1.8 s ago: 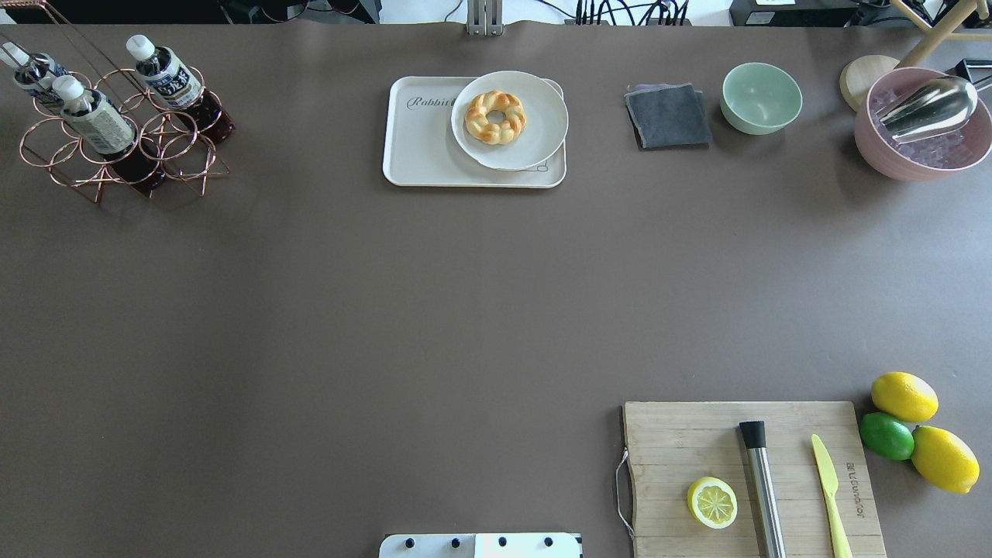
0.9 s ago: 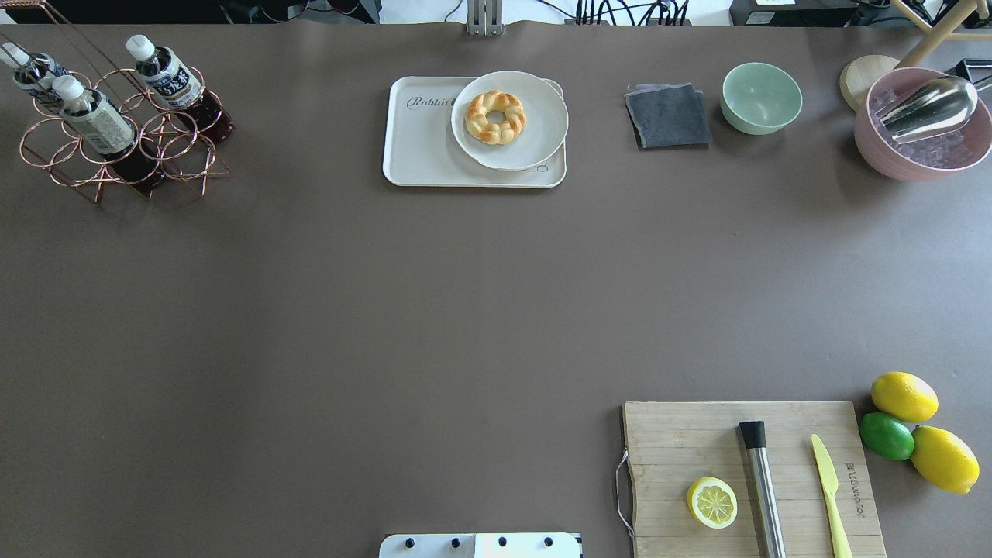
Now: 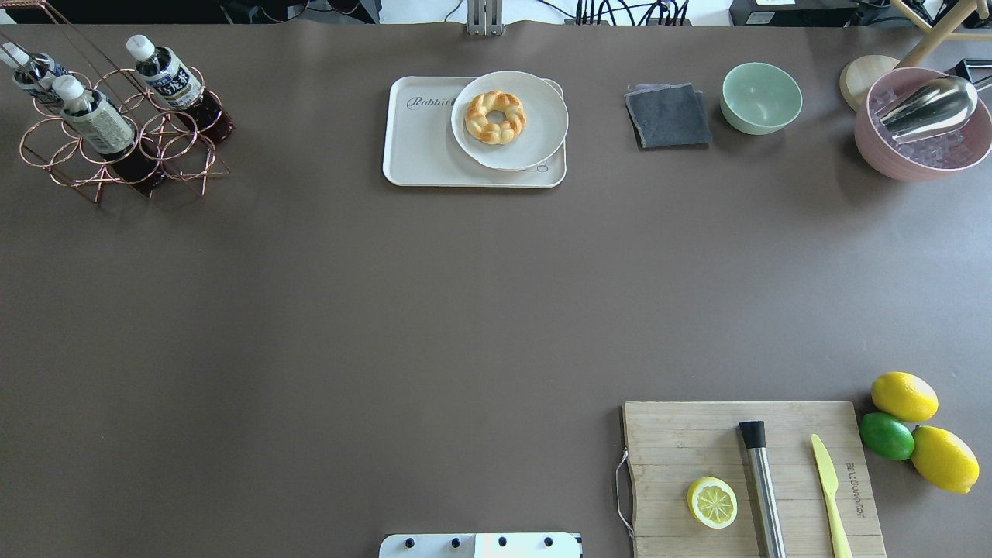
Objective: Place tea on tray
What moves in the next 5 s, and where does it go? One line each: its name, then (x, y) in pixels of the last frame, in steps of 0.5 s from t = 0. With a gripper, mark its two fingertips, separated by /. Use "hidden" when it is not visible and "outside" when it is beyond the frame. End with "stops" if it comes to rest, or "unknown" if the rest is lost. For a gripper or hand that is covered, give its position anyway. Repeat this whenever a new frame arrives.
robot's left gripper: outside outside outside outside outside outside outside/(33, 117) (31, 105)/(94, 111) (53, 90)/(112, 100) (46, 89)/(104, 101) (27, 74)/(85, 85)

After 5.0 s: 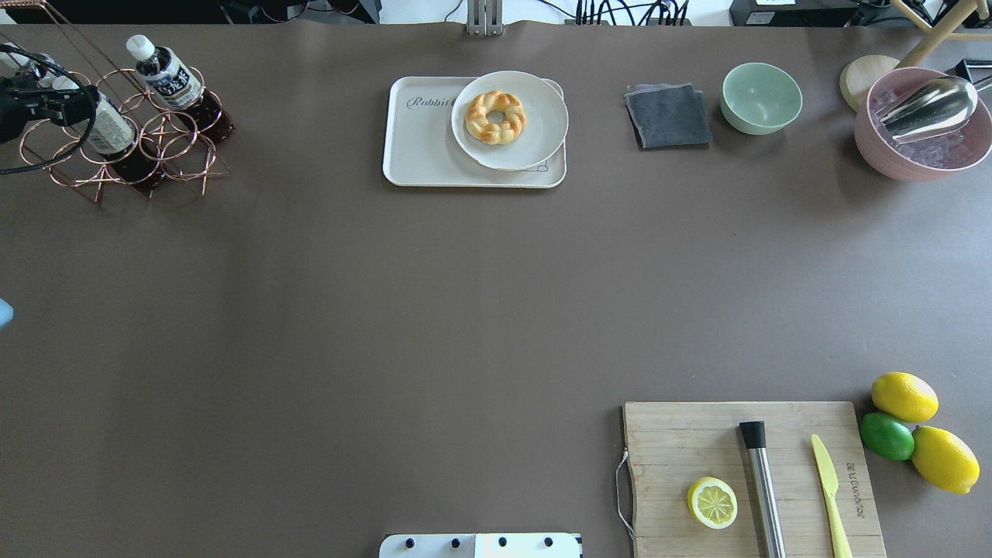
tea bottle with white cap: (112, 135) (112, 135) (112, 135) (112, 135) (112, 135) (114, 135) (116, 135) (114, 129) (54, 102) (111, 111) (193, 126)
robot's left gripper: (27, 74)/(85, 85) (38, 74)/(85, 80) (44, 75)/(90, 82) (48, 77)/(91, 84) (58, 85)/(96, 89) (66, 88)/(92, 91) (63, 78)/(85, 80) (3, 39)/(27, 41) outside outside (115, 32)/(139, 38)

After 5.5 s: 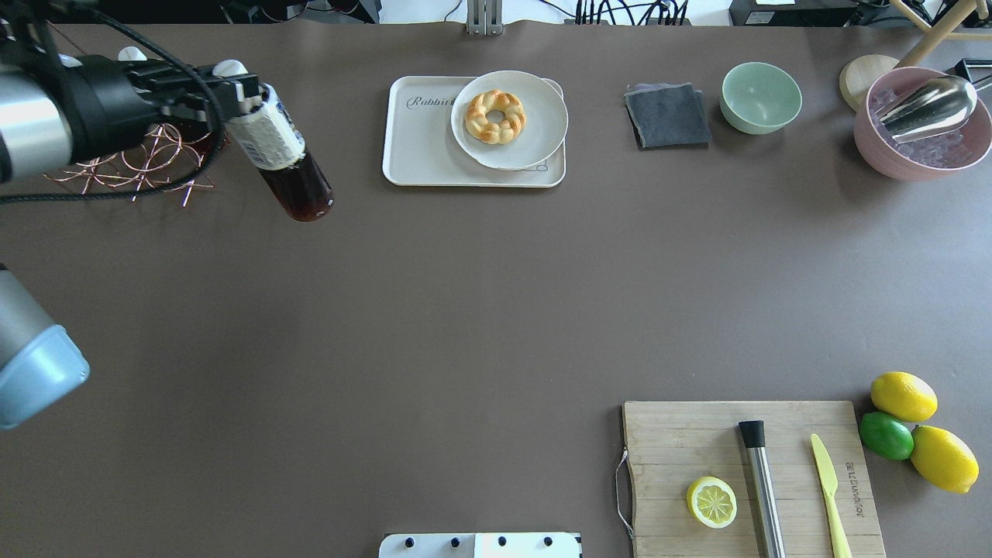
tea bottle with white cap: (279, 143) (402, 236) (473, 289) (474, 286) (479, 294) stops
robot's left gripper: (374, 154)/(396, 165) (451, 235)/(473, 247) (462, 242)/(483, 255) (458, 241)/(482, 253) (444, 236)/(488, 261) (452, 235)/(513, 271) (443, 218)/(503, 253) (285, 165)/(334, 185) (36, 180)/(79, 190) outside outside
robot's right gripper: outside outside outside outside outside outside outside outside outside outside (917, 173)/(963, 153)

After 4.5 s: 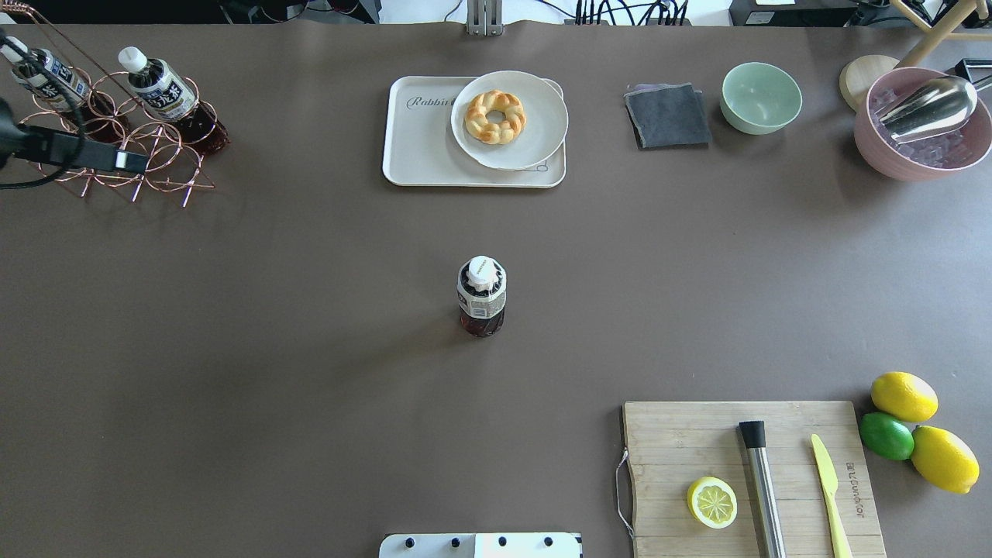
robot's right gripper: outside (924, 174)/(970, 153) (764, 174)/(808, 149) (619, 238)/(654, 197) (506, 296)/(547, 246) (456, 334)/(503, 280) (458, 312)/(507, 261) (462, 297)/(513, 249) (446, 289)/(498, 244) stops

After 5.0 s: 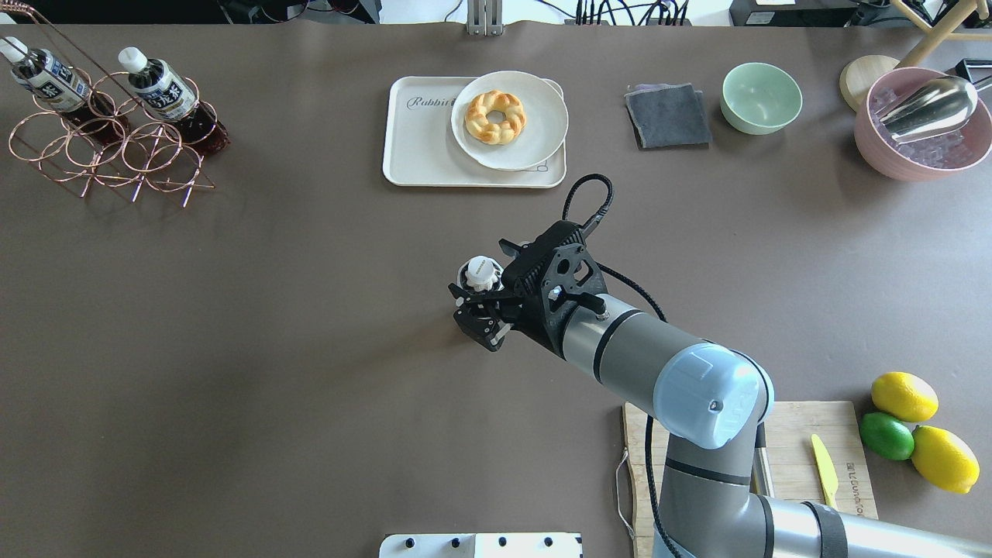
tea bottle with white cap: (482, 298) (475, 290) (468, 283) (460, 268) (439, 196) (419, 123) (406, 105) (410, 105) stops
robot's right gripper: (452, 286)/(497, 246) (453, 284)/(494, 247) (458, 270)/(477, 254) (441, 237)/(461, 221) (418, 143)/(442, 130) (392, 63)/(415, 55) (378, 43)/(400, 37) (388, 52)/(409, 46) (384, 52)/(411, 45) (356, 32)/(419, 20) outside

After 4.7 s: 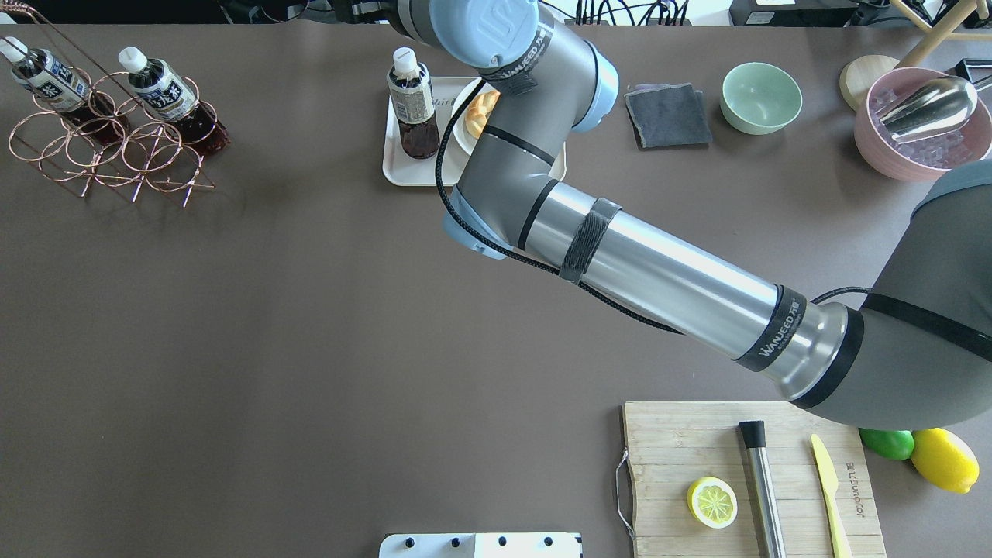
robot's right gripper: (353, 0)/outside (484, 23)/(549, 20) (776, 109)/(831, 106) outside outside outside outside outside outside stops

